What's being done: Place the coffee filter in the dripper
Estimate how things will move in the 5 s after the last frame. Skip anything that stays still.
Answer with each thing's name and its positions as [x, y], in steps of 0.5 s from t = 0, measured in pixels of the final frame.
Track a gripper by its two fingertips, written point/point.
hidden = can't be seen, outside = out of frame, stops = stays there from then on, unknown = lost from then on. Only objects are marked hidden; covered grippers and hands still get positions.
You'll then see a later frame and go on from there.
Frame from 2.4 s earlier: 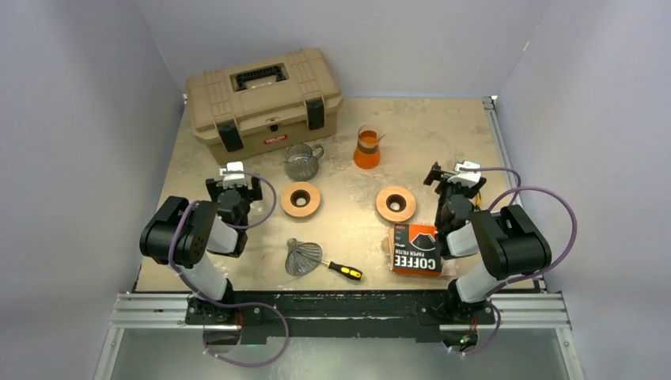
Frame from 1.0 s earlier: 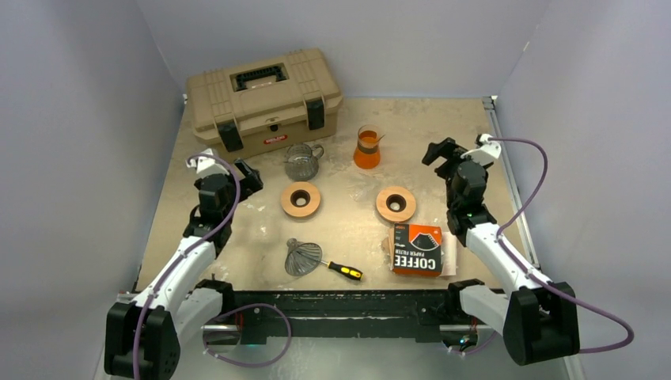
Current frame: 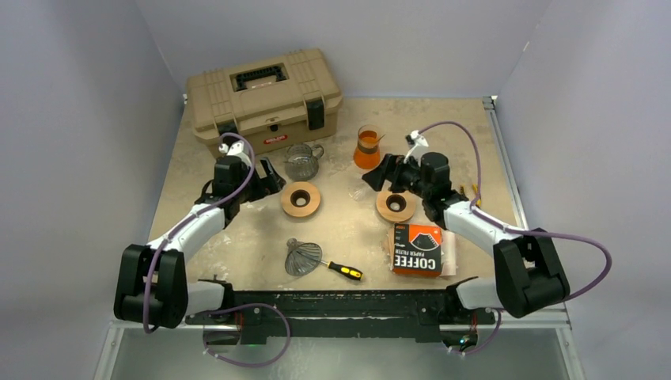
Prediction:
clear glass carafe: [302, 162] [302, 162] [302, 162] [302, 162] [302, 162] [304, 162] [316, 166] [330, 176] [342, 186] [349, 199] [349, 204]
robot's left gripper: [260, 189]/[284, 182] [268, 178]/[289, 169] [271, 173]/[291, 164] [273, 172]/[291, 163] [282, 163]/[299, 154] [287, 161]/[295, 156] [302, 161]/[306, 160] [316, 170]/[320, 169] [328, 179]/[332, 178] [336, 191]/[340, 190] [329, 186]/[348, 185]
robot's right gripper: [363, 176]/[383, 175] [333, 190]/[350, 183] [344, 186]/[366, 186] [371, 162]/[393, 166] [373, 166]/[396, 166] [372, 174]/[393, 173] stops

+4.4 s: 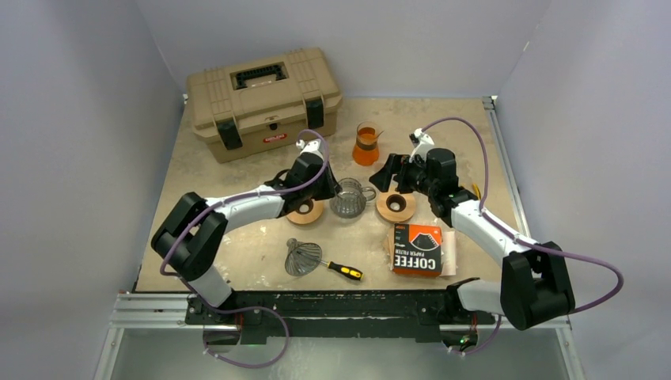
robot's left gripper: [336, 189]/[340, 188] [329, 189]/[347, 187] [329, 179]/[351, 178] [303, 174]/[331, 174] [276, 195]/[305, 191] [273, 209]/[298, 203] [281, 208]/[300, 203] [283, 209]/[297, 206] [281, 192]/[293, 190] [289, 183]/[299, 181] [282, 194]/[306, 192]

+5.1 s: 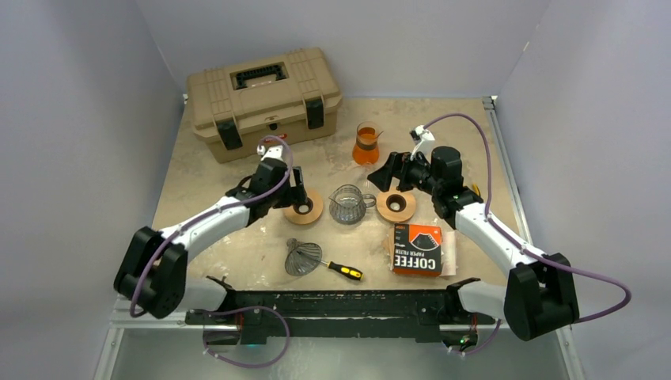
wooden ring holder: [304, 207] [304, 207] [304, 207] [304, 209] [301, 202] [306, 193] [322, 198] [321, 194] stops
robot's left gripper: [280, 198]/[305, 195] [277, 209]/[301, 208] [286, 206]/[299, 205] [286, 209]/[298, 208] [284, 202]/[296, 201] [289, 193]/[300, 192] [305, 194]/[316, 195] [305, 185]/[317, 187] stops
robot's right gripper: [369, 176]/[390, 172] [369, 176]/[390, 172] [369, 176]/[390, 172] [369, 176]/[390, 172] [369, 176]/[390, 172] [369, 175]/[390, 171] [368, 175]/[388, 170] [354, 186]/[366, 178] [338, 192]/[345, 188] [337, 191]/[338, 191] [338, 191]/[338, 191]

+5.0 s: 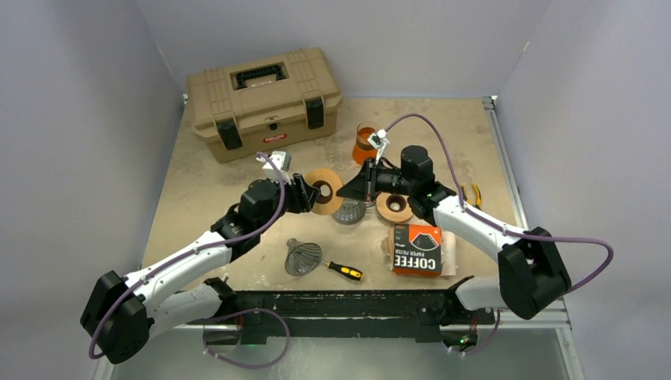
wooden ring holder: [323, 191] [326, 194] [333, 190] [343, 185] [349, 183] [352, 182] [353, 180] [352, 186] stops
robot's left gripper: [306, 187]/[319, 189] [305, 188]/[328, 192] [302, 182]/[325, 188] [292, 177]/[317, 183] [287, 183]/[313, 187] [286, 188]/[314, 192] stops
robot's right gripper: [338, 191]/[338, 191] [340, 193]/[340, 193] [348, 188]/[348, 188] [357, 184]/[358, 183] [363, 183]/[364, 182] [367, 182]/[367, 182] [370, 180]/[371, 180] [367, 187]/[367, 187] stops

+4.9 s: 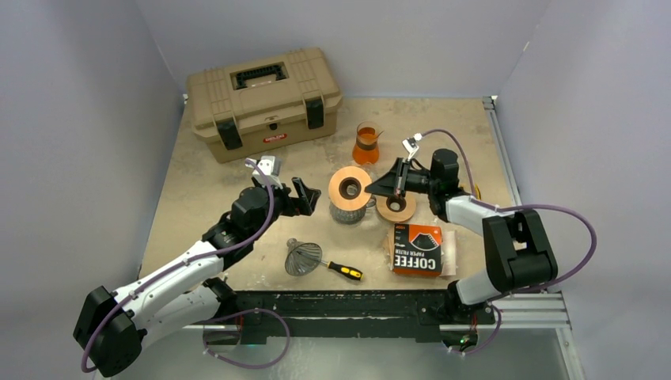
robot's left gripper: [292, 187]/[319, 191] [292, 188]/[319, 191] [291, 188]/[319, 191] [289, 188]/[317, 192] [289, 190]/[316, 193] [289, 190]/[316, 193] [286, 191]/[314, 194] [276, 195]/[305, 198] [277, 204]/[307, 208] [284, 209]/[314, 218] [294, 221]/[323, 235]
robot's right gripper: [366, 188]/[366, 189] [364, 193]/[365, 193] [364, 193]/[366, 195] [366, 186]/[373, 188] [368, 190]/[372, 191] [362, 191]/[366, 192] [361, 186]/[374, 186] [366, 183]/[384, 179] stops

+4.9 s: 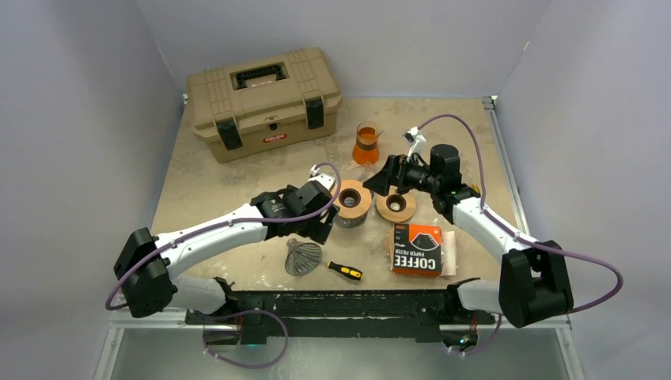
ribbed glass dripper cone: [303, 257] [303, 257] [303, 257] [303, 257] [305, 257] [309, 256] [316, 254] [327, 238] [336, 217] [328, 203] [323, 196]
yellow and black screwdriver: [333, 266] [333, 266] [333, 266] [333, 266] [336, 261] [340, 254] stops
robot's left gripper: [293, 218]/[322, 233] [288, 233]/[315, 251] [287, 242]/[312, 263] [291, 241]/[308, 255] [299, 246]/[302, 249] [301, 244]/[303, 246] [302, 242]/[304, 243] [317, 232]/[319, 233] [324, 210]/[326, 211] [318, 196]/[320, 197] [312, 193]/[314, 194]
robot's right gripper: [364, 183]/[381, 179] [364, 183]/[380, 179] [364, 183]/[380, 179] [364, 184]/[380, 179] [364, 184]/[380, 179] [364, 184]/[380, 179] [364, 184]/[380, 179] [364, 184]/[381, 180] [365, 186]/[382, 180] [361, 186]/[378, 179] [349, 186]/[365, 177]

